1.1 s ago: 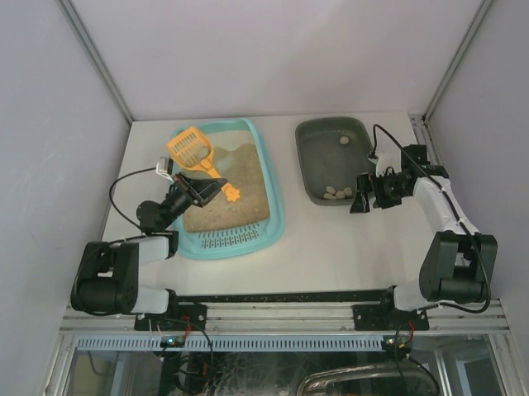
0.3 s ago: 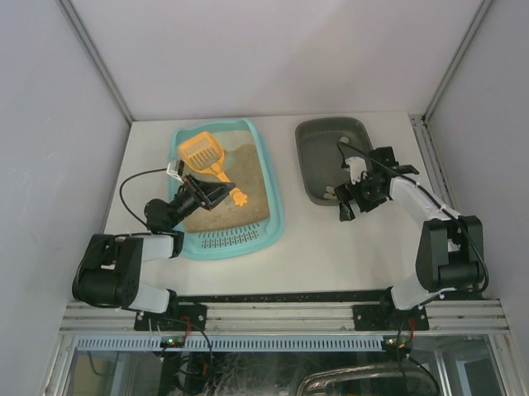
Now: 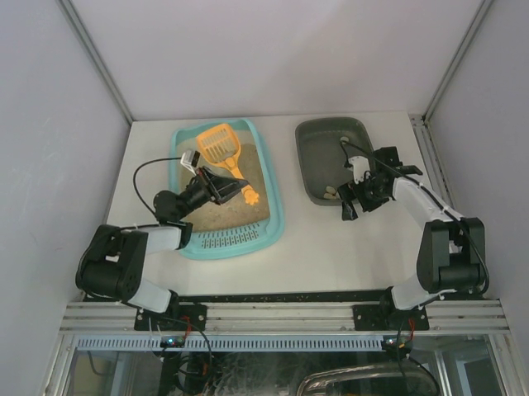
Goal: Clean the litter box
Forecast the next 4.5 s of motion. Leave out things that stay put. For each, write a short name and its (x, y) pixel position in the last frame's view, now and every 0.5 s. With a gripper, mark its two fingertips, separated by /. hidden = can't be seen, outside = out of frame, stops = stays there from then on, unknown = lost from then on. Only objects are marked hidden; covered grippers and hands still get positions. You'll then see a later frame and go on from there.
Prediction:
orange litter scoop: (226, 158) (255, 137) (306, 144) (322, 161) (302, 164) (226, 140) (225, 172) (233, 178) (228, 183) (223, 183)
robot's left gripper: (247, 181)/(247, 181) (265, 167)/(265, 166) (313, 170)/(313, 170) (325, 202)/(325, 202) (310, 193)/(310, 193) (240, 169)/(240, 169) (236, 200)/(236, 200) (242, 197)/(242, 197) (233, 203)/(238, 201) (210, 181)/(235, 174)
robot's right gripper: (344, 218)/(365, 206) (357, 205)/(378, 193) (354, 206)/(372, 193) (354, 206)/(372, 193) (355, 204)/(374, 193) (353, 203)/(372, 192) (353, 203)/(372, 192) (350, 204)/(368, 191) (347, 205)/(365, 192) (351, 197)/(374, 187)

